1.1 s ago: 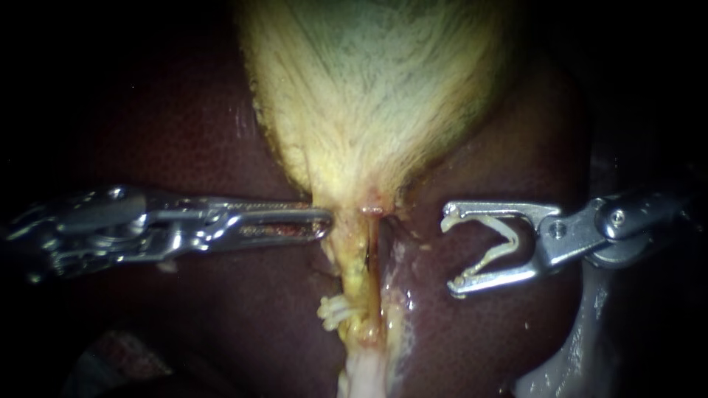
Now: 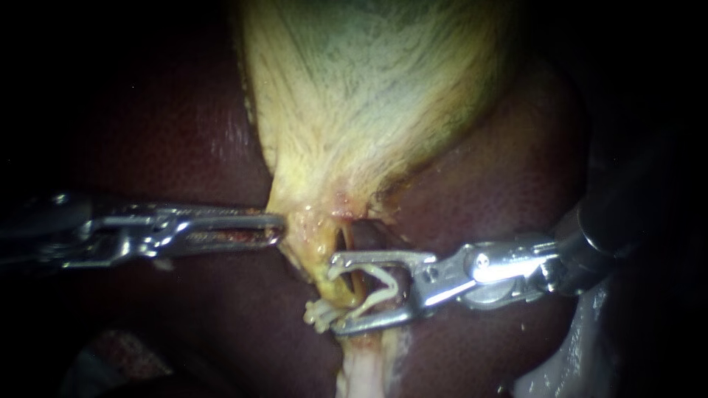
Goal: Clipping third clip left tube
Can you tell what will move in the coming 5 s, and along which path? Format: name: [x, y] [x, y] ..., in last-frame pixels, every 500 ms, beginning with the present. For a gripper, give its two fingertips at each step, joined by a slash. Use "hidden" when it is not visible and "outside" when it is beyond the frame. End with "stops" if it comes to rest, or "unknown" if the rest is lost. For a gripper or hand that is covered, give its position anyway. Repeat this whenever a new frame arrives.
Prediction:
white surgical clip: [366, 293] [373, 270] [326, 290] [324, 300] [324, 297] [330, 300] [320, 312] [320, 305] [329, 294] [330, 284] [331, 279]
left gripper: [285, 222]/[283, 233] [290, 230]/[288, 240] [297, 231]/[294, 242] [299, 230]/[297, 241] [301, 229]/[298, 240] [301, 228]/[299, 240] stops
right gripper: [330, 260]/[335, 329] [341, 238]/[345, 306] [290, 262]/[300, 328] [283, 269]/[297, 340] [284, 267]/[296, 336] [292, 273]/[305, 342] [284, 291]/[293, 353] [282, 282]/[293, 343] [292, 270]/[302, 331] [295, 261]/[302, 318] [297, 256]/[302, 311]

